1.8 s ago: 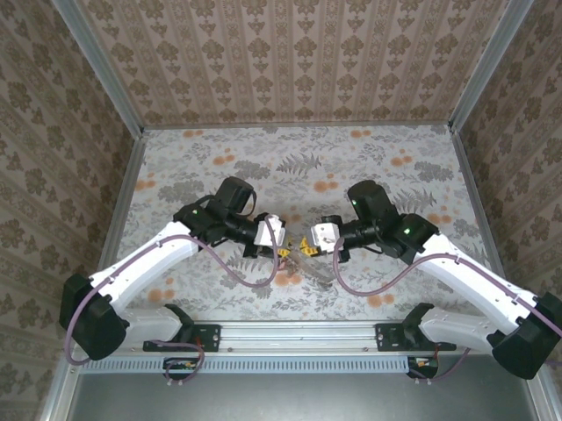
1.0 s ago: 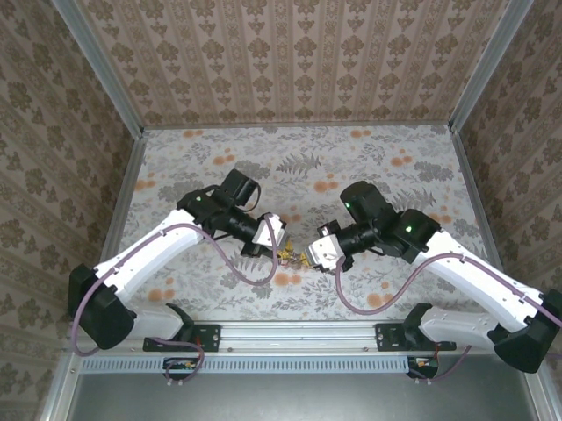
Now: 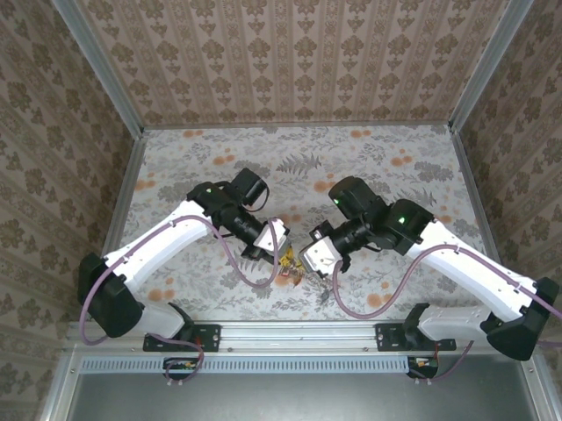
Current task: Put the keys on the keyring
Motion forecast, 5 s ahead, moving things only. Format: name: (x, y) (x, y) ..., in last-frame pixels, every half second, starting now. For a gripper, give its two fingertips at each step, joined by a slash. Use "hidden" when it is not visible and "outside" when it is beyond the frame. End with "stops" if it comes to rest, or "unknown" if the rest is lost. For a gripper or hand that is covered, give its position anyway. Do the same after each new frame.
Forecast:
metal keyring plate with tagged keys: (307, 272) (310, 274) (313, 272) (317, 271) (311, 259) (308, 252) (309, 249) (309, 245) (308, 244) (308, 242) (312, 238)
robot's left gripper: (291, 263)/(291, 263) (292, 263)/(291, 264) (295, 261)/(295, 262) (297, 259)/(296, 259) (297, 250)/(297, 250) (303, 238)/(303, 239) (305, 235)/(305, 235) (305, 235)/(305, 235) (305, 235)/(305, 235) (304, 233)/(304, 234) (304, 225)/(303, 240)
robot's right gripper: (299, 266)/(298, 265) (295, 262)/(295, 261) (298, 259)/(297, 258) (296, 260)/(296, 259) (315, 259)/(312, 244) (309, 249)/(310, 238) (311, 235)/(312, 229) (310, 235)/(311, 229) (312, 233)/(312, 230) (313, 230)/(314, 229) (319, 227)/(319, 226)

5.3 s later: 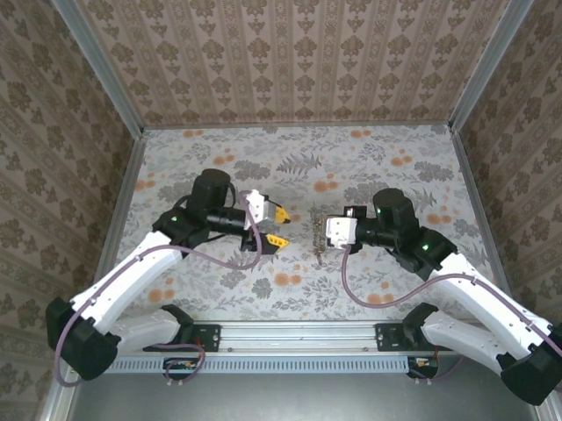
metal keyring plate with tagged keys: (317, 234) (305, 245) (310, 241) (310, 240) (310, 244) stops
robot's left gripper: (290, 223)/(289, 243) (301, 229)/(301, 235) (305, 229)/(305, 234) (306, 230)/(306, 230) (306, 233)/(306, 233) (309, 229)/(309, 229) (309, 226)/(308, 235) (312, 230)/(311, 239) (311, 232)/(311, 232) stops
robot's right gripper: (320, 225)/(320, 224) (311, 229)/(311, 228) (309, 228)/(309, 227) (311, 231)/(311, 222) (314, 239)/(314, 228) (310, 232)/(311, 225) (314, 233)/(314, 232) (314, 234)/(314, 233) (314, 234)/(314, 228) (313, 232)/(314, 224) (315, 228)/(315, 227)

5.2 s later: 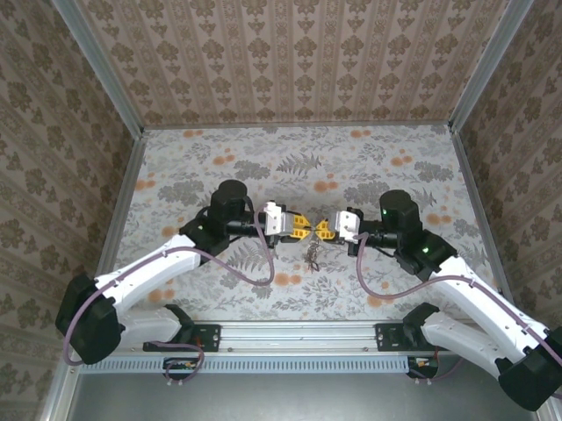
robot's right gripper: (316, 231)/(316, 230) (317, 230)/(317, 229) (314, 232)/(314, 231) (314, 232)/(314, 231) (315, 233)/(316, 226) (314, 234)/(315, 226) (313, 229)/(314, 224) (317, 235)/(317, 234) (318, 234)/(318, 233) (314, 228)/(314, 227) (313, 236)/(316, 218)

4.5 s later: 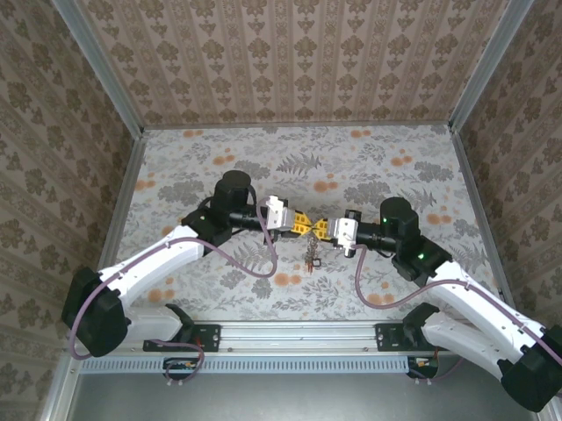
metal keyring plate with tagged keys: (313, 242) (311, 236) (274, 231) (269, 232) (266, 233) (263, 235) (253, 238) (249, 238) (254, 241) (274, 248) (287, 255)
key with black tag: hidden hidden (375, 237) (375, 237) (375, 237) (366, 239) (316, 242) (275, 242) (278, 240) hidden hidden
robot's left gripper: (311, 228)/(311, 230) (307, 225)/(307, 226) (275, 212)/(275, 212) (266, 215)/(266, 215) (258, 221)/(258, 221) (252, 228)/(252, 228) (244, 222)/(244, 223) (243, 222)/(243, 222) (252, 234)/(252, 234) (278, 244)/(278, 245) (287, 241)/(287, 241)
robot's right gripper: (313, 229)/(314, 228) (314, 235)/(318, 214) (370, 200)/(386, 204) (381, 231)/(393, 236) (381, 233)/(388, 236) (380, 233)/(381, 233) (303, 234)/(304, 233) (277, 238)/(285, 237) (301, 222)/(307, 212) (288, 244)/(287, 230) (294, 256)/(294, 244)

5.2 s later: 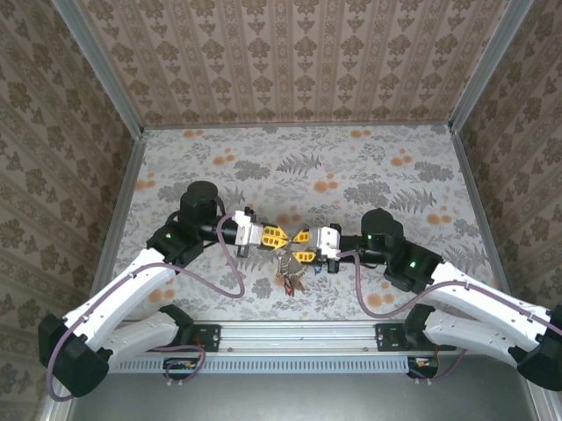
metal keyring plate with tagged keys: (291, 257) (279, 246) (286, 249) (287, 249) (291, 250) (302, 252) (328, 255) (342, 249) stops
robot's left gripper: (287, 241)/(287, 241) (289, 238)/(289, 238) (287, 237)/(287, 237) (288, 237)/(288, 237) (289, 227)/(287, 244) (259, 194)/(275, 222) (257, 223)/(273, 231) (272, 228)/(280, 231) (275, 243)/(284, 242) stops
robot's right gripper: (292, 253)/(293, 242) (287, 245)/(288, 238) (288, 243)/(289, 235) (289, 240)/(290, 234) (291, 237)/(291, 236) (302, 240)/(302, 239) (329, 245)/(329, 244) (348, 236)/(348, 235) stops

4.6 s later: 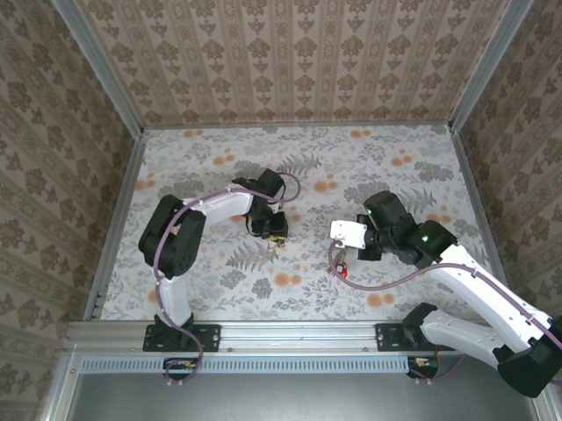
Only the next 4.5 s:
metal keyring plate with tagged keys: (340, 249) (339, 249) (339, 248) (335, 250) (330, 252) (322, 253) (312, 255) (302, 256) stops
key with black tag: (278, 240) (279, 243) (280, 245) (285, 239) (293, 229) (295, 231) (297, 236) (298, 242) stops
robot's left gripper: (278, 238)/(283, 238) (277, 240)/(281, 240) (279, 241)/(283, 241) (284, 240)/(284, 240) (287, 235)/(287, 235) (291, 226)/(291, 226) (296, 233)/(296, 233) (296, 243)/(296, 243) stops
robot's right gripper: (349, 237)/(349, 236) (347, 236)/(347, 235) (347, 236)/(347, 235) (346, 235)/(346, 234) (340, 240)/(340, 239) (319, 254)/(319, 253) (307, 252)/(307, 251) (304, 249)/(304, 248) stops

